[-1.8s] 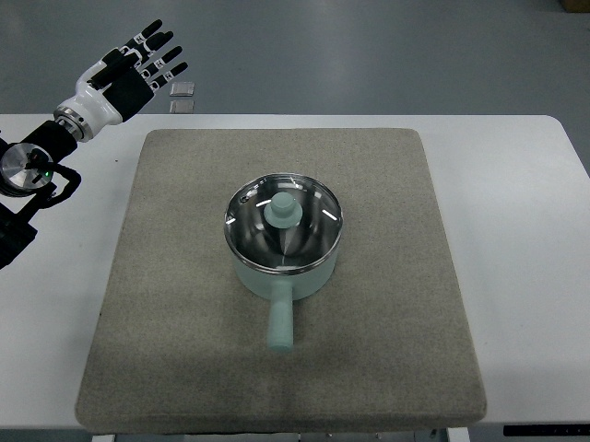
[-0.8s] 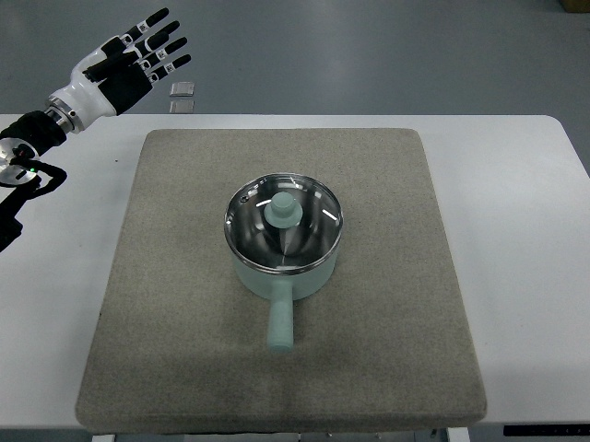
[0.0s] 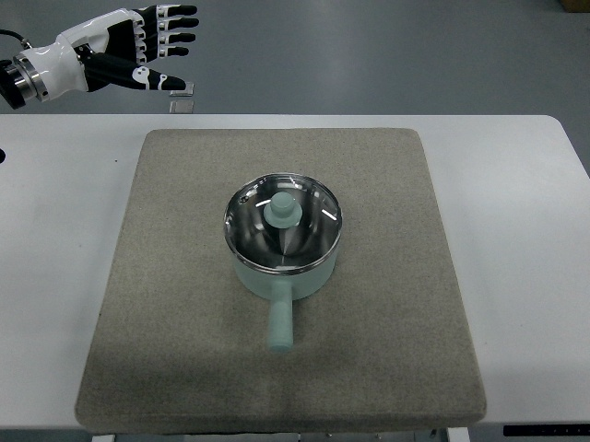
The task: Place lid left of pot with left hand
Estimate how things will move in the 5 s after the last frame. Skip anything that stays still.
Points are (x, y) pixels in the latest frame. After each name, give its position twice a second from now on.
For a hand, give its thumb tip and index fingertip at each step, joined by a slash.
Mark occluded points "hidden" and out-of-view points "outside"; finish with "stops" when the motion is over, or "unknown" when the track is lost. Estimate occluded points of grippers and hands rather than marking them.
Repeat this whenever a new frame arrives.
white and black robot hand: (184, 86)/(195, 10) (209, 130)/(255, 59) (233, 174)/(313, 107) (257, 184)/(342, 134) (247, 204)/(324, 159) (244, 213)/(321, 175) (240, 219)/(319, 187) (238, 226)/(314, 198) (244, 227)/(314, 200) (249, 227)/(314, 203) (253, 227)/(314, 204)

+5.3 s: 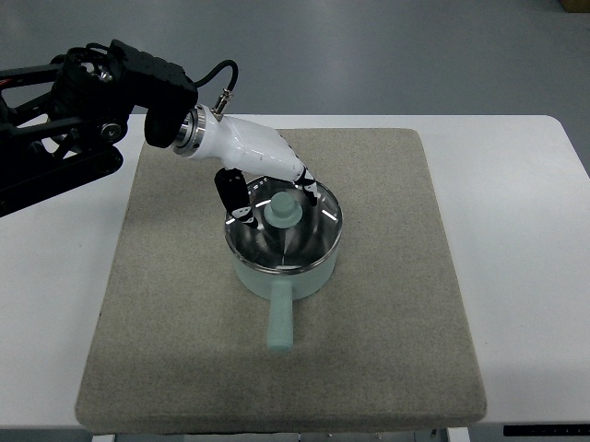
glass lid with mint green knob: (284, 221) (284, 221) (284, 221) (284, 221) (284, 221) (282, 211) (250, 166) (148, 140) (155, 178) (163, 196) (177, 199)
white and black robot hand: (255, 227)/(314, 204) (255, 227)/(316, 205) (259, 220)/(317, 200) (266, 217)/(308, 204) (272, 215)/(298, 209) (271, 203)/(297, 198) (239, 157)/(264, 150) (136, 132)/(159, 122) (144, 173)/(163, 161) (153, 193)/(171, 180) (159, 196)/(190, 164)

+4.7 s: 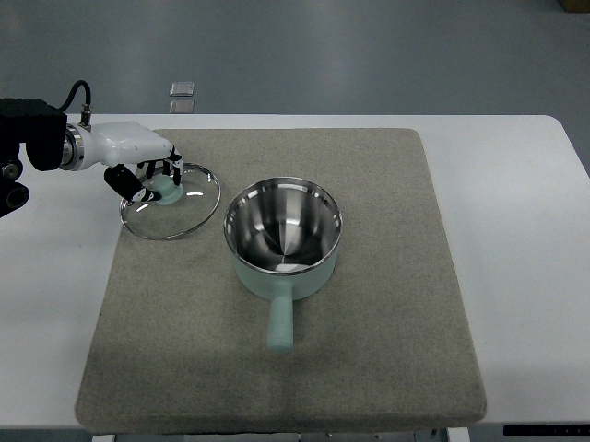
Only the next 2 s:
white and black robot hand: (160, 197)/(177, 184) (158, 195)/(199, 152) (173, 172)/(196, 101) (163, 116)/(176, 66) (155, 70)/(159, 38)

